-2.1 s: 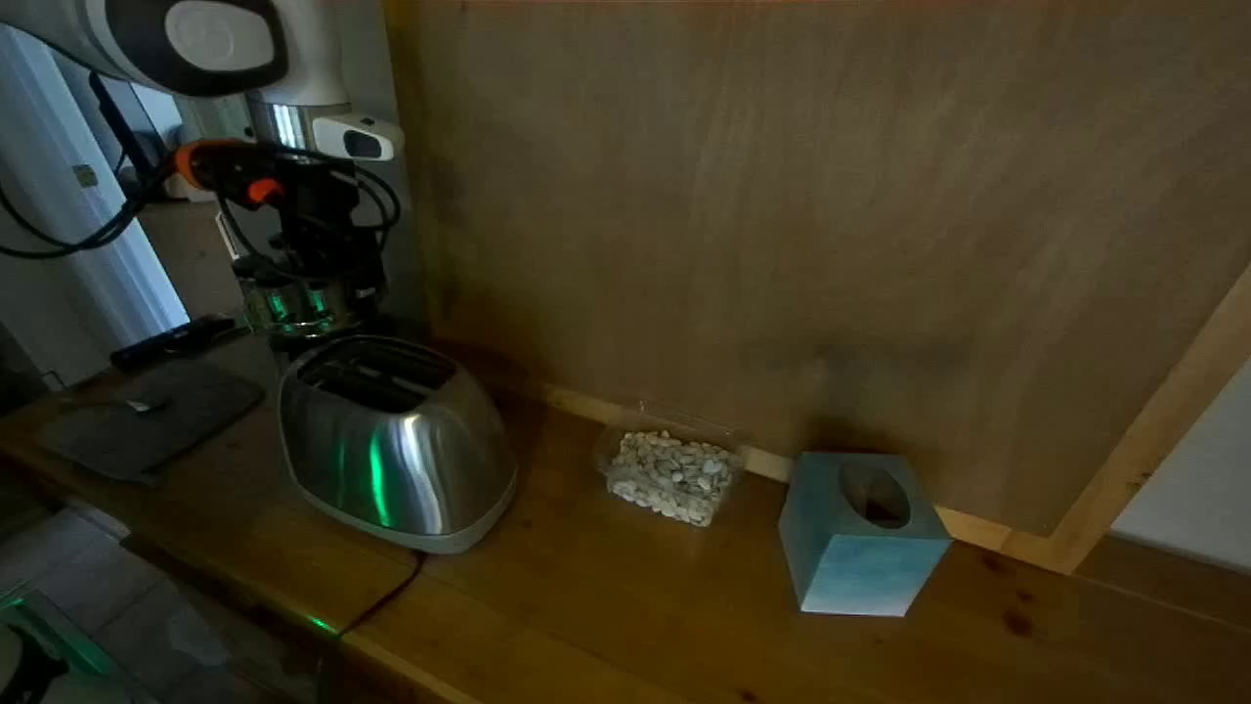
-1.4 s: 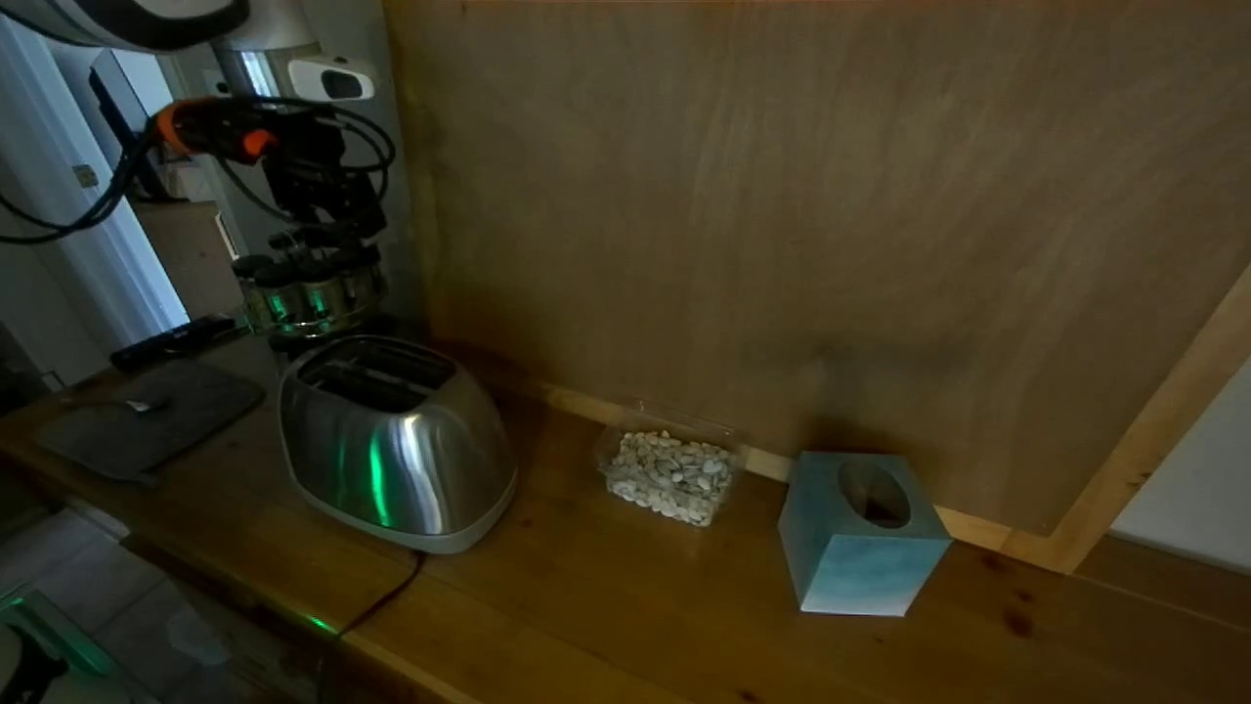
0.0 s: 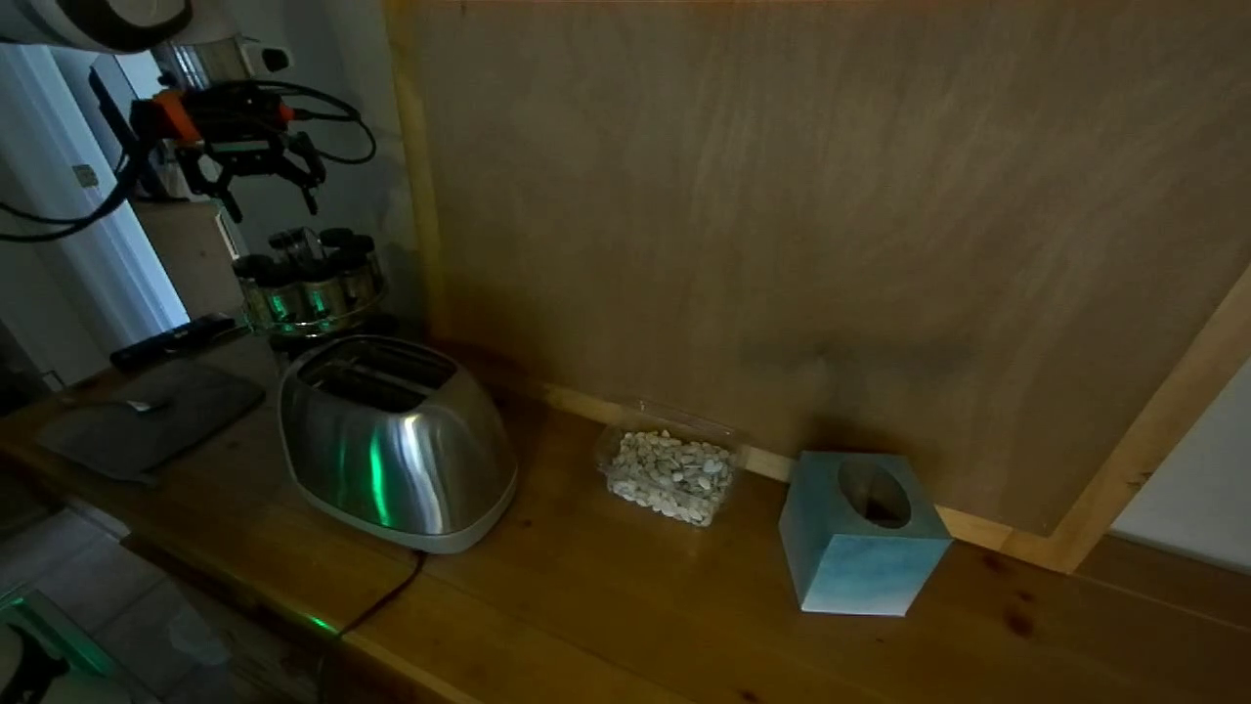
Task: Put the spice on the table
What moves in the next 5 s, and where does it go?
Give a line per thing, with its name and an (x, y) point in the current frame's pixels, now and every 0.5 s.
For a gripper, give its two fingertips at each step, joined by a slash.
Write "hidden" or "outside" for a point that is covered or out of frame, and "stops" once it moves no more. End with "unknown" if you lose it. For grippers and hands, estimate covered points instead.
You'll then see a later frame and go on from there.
glass spice jar with black lid: (295, 264) (295, 264) (295, 264) (295, 264) (295, 264) (295, 264) (295, 264) (293, 264) (293, 254) (285, 240) (253, 250)
gripper: (312, 213)/(243, 220) (320, 231)/(253, 243) (317, 229)/(251, 243) (309, 233)/(262, 242) (314, 227)/(252, 240) (314, 228)/(247, 242) (309, 233)/(242, 247) (300, 241)/(259, 249) (301, 239)/(264, 247) (297, 198)/(261, 206) (251, 202)/(210, 205)

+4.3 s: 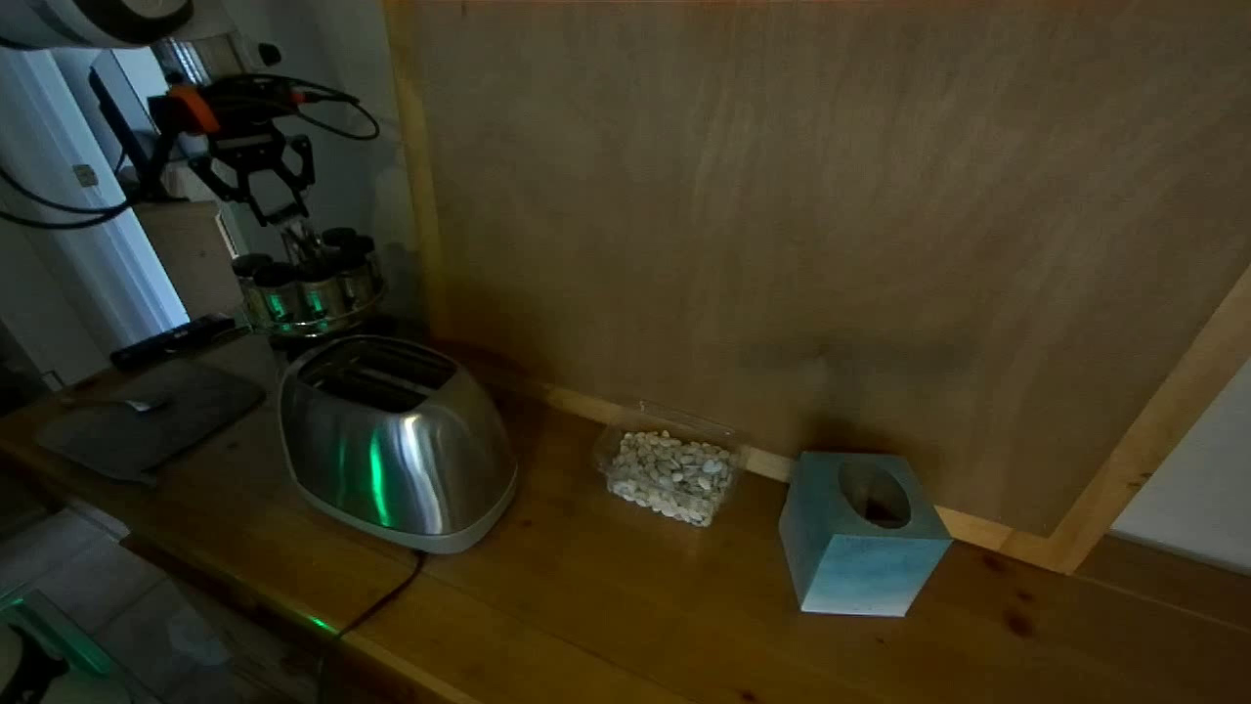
glass spice jar with black lid: (295, 237) (264, 246) (232, 256) (205, 270) (192, 297) (200, 315) (208, 325) (216, 333) (225, 340) stops
gripper: (303, 215)/(267, 223) (270, 194)/(230, 199) (224, 226)/(180, 226) (219, 243)/(175, 241) (204, 274)/(160, 275) (211, 296)/(171, 301) (207, 308)/(168, 315) (219, 315)/(183, 322) (235, 317)/(191, 325) (244, 305)/(179, 317) (237, 254)/(173, 273)

